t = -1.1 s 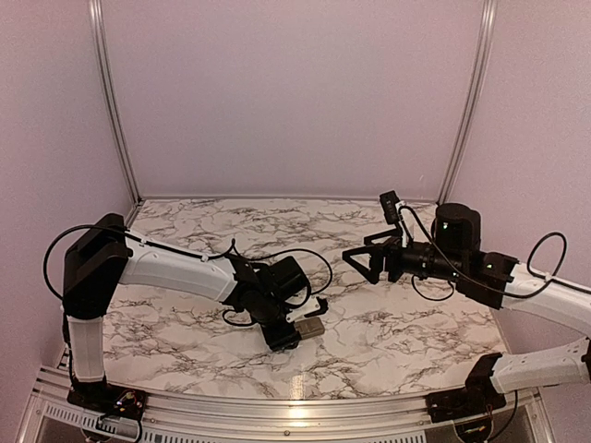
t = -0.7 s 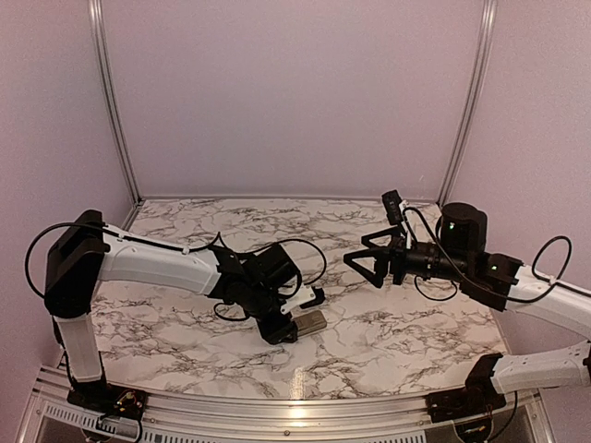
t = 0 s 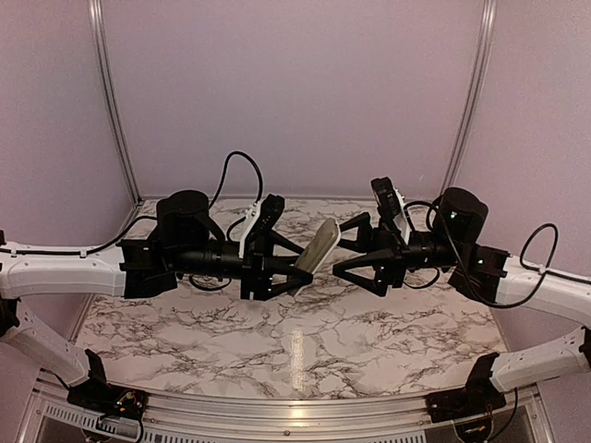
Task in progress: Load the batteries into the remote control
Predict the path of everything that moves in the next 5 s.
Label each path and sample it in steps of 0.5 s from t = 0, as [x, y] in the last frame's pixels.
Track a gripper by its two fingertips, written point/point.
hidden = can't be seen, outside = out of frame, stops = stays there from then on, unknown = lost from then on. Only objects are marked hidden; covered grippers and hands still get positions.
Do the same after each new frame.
white remote control: [314, 258] [313, 259] [309, 261] [314, 285] [317, 306] [317, 321] [315, 323] [314, 320] stops
robot's left gripper: [309, 257]/[311, 278] [310, 260]/[311, 281] [289, 241]/[300, 273] [226, 225]/[256, 232] [214, 246]/[246, 249] [211, 260]/[243, 264] [210, 258]/[242, 261] [210, 258]/[242, 260] [210, 258]/[242, 260] [213, 257]/[245, 258] [216, 255]/[248, 257]
robot's right gripper: [333, 269]/[325, 237] [317, 257]/[310, 237] [310, 253]/[307, 238] [302, 274]/[312, 267] [302, 308]/[314, 299] [300, 317]/[312, 308] [295, 320]/[307, 311] [296, 318]/[308, 309] [286, 316]/[308, 301] [332, 303]/[357, 290] [335, 320]/[359, 302]

